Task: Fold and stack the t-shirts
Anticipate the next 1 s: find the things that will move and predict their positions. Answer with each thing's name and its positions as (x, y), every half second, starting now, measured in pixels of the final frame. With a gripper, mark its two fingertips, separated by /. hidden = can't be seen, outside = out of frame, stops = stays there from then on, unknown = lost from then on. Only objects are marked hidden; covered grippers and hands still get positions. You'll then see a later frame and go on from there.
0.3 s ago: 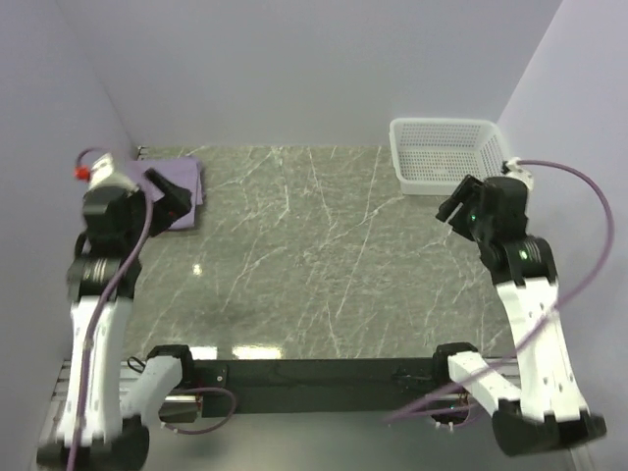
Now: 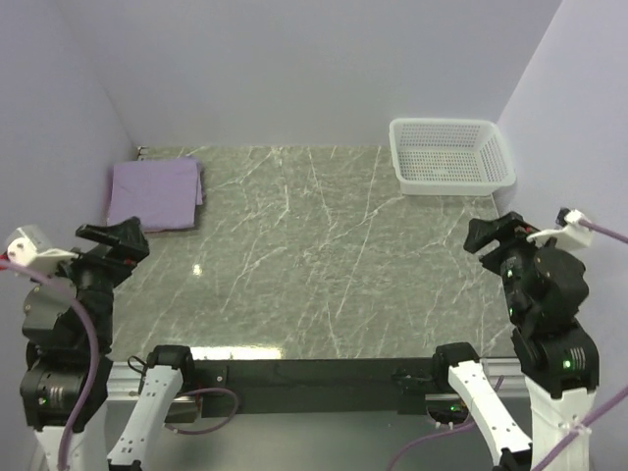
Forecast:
robot's left gripper: (106, 241)/(136, 215) (86, 269)/(118, 242) (94, 269)/(126, 244)
robot's right gripper: (472, 217)/(500, 232) (477, 236)/(510, 250) (474, 237)/(506, 250)

